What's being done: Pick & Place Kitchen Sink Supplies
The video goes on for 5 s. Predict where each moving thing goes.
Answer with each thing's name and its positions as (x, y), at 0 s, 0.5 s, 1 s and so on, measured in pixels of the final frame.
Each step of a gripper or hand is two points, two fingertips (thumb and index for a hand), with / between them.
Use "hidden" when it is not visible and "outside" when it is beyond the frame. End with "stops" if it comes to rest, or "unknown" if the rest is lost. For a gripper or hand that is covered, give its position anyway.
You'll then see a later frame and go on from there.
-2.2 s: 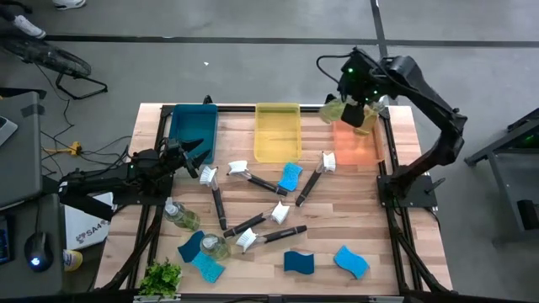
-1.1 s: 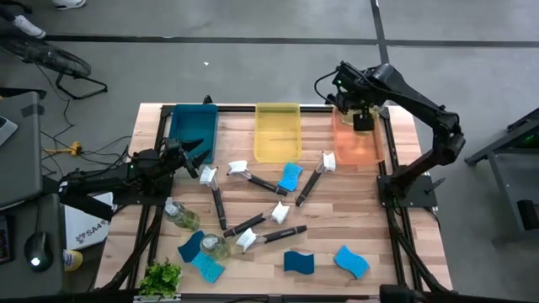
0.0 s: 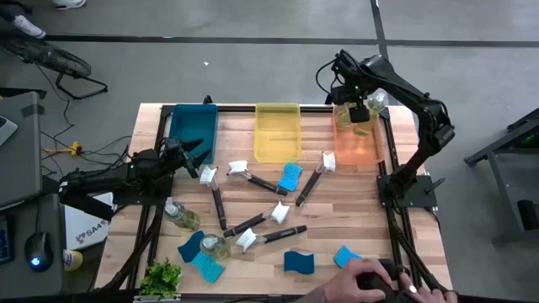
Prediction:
hand on the left: (385, 295)/(392, 284) (380, 282)/(387, 273) (382, 281)/(388, 272) (382, 281)/(389, 273) (382, 282)/(389, 275) (385, 286)/(393, 278) (393, 293)/(399, 285) (393, 301)/(402, 294) (387, 301)/(399, 301) outside outside
hand on the right: (403, 296)/(403, 274) (399, 290)/(399, 268) (402, 290)/(404, 267) (405, 293)/(410, 271) (408, 296)/(417, 277) (409, 297)/(420, 281) outside outside outside outside outside
robot's right gripper: (353, 111)/(351, 96) (352, 111)/(350, 97) (352, 111)/(352, 95) (351, 111)/(355, 96) (350, 113)/(358, 95) (353, 112)/(365, 95) (355, 111)/(370, 95) (359, 111)/(374, 94) (354, 117)/(369, 99) (344, 137)/(355, 117) (348, 158)/(355, 136)

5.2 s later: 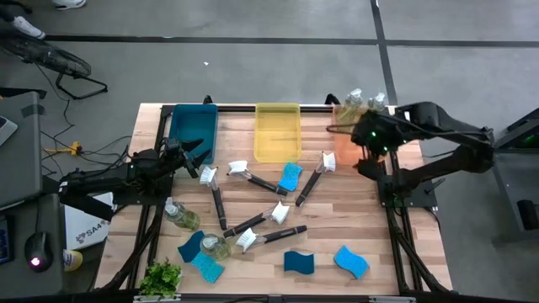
black-handled dish brush: (316, 178) (316, 178) (316, 178) (316, 178) (316, 178) (316, 178) (315, 181) (314, 188) (307, 177) (295, 154) (283, 131)
robot's right gripper: (353, 168)/(358, 146) (355, 193)/(351, 170) (326, 185)/(336, 169) (313, 169)/(332, 170) (310, 170)/(329, 176) (306, 175)/(320, 181) (308, 182)/(317, 184) (310, 194)/(315, 194) (308, 188)/(312, 188) (299, 164)/(303, 163) (279, 135)/(284, 134)

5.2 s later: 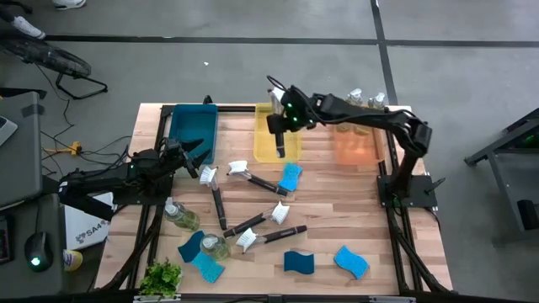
black-handled dish brush: (278, 122) (273, 125) (269, 127) (269, 126) (269, 127) (268, 133) stops
robot's right gripper: (275, 127)/(279, 127) (265, 133)/(269, 134) (264, 131)/(268, 132) (265, 130)/(269, 131) (264, 130)/(270, 131) (264, 130)/(270, 131) (255, 132)/(261, 132) (254, 157)/(257, 153) (265, 174)/(268, 163) (271, 195)/(273, 180) (265, 192)/(269, 178)

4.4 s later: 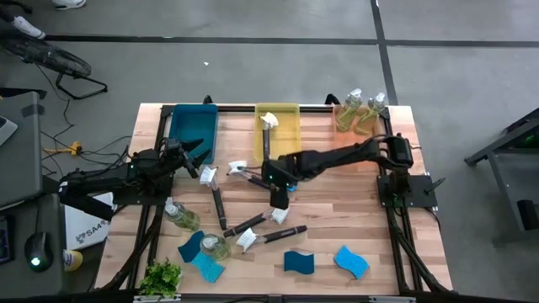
black-handled dish brush: (257, 178) (257, 178) (257, 178) (257, 178) (257, 178) (255, 180) (256, 184) (268, 188) (281, 170) (295, 152) (294, 143)
robot's right gripper: (272, 195)/(274, 180) (266, 192)/(270, 178) (264, 194)/(268, 180) (264, 193)/(268, 181) (267, 191)/(270, 183) (266, 192)/(268, 187) (271, 197)/(273, 192) (284, 202)/(287, 197) (296, 182)/(301, 179) (299, 170)/(304, 169) (293, 151)/(298, 151)

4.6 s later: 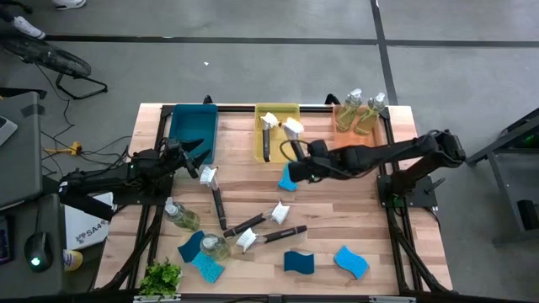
black-handled dish brush: (297, 148) (294, 141) (290, 134) (287, 132) stops
robot's right gripper: (299, 164)/(304, 163) (291, 149)/(297, 149) (286, 145)/(291, 145) (282, 140)/(287, 141) (282, 141)/(287, 141) (280, 140)/(288, 141) (278, 142)/(287, 142) (279, 142)/(288, 141) (277, 154)/(286, 150) (278, 194)/(282, 185) (290, 214)/(292, 202)

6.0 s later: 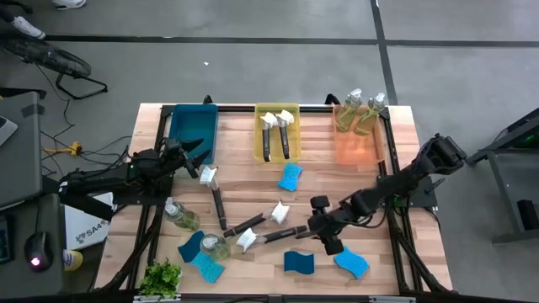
black-handled dish brush: (270, 237) (270, 237) (270, 237) (270, 237) (270, 237) (270, 237) (271, 236) (272, 214) (285, 172) (298, 150) (308, 134)
robot's right gripper: (312, 238)/(308, 226) (308, 234)/(303, 223) (304, 234)/(300, 223) (304, 234)/(300, 223) (301, 233)/(298, 223) (301, 233)/(300, 229) (303, 234)/(301, 230) (302, 222)/(302, 217) (307, 190)/(310, 186) (308, 168)/(312, 166) (320, 156)/(324, 154)

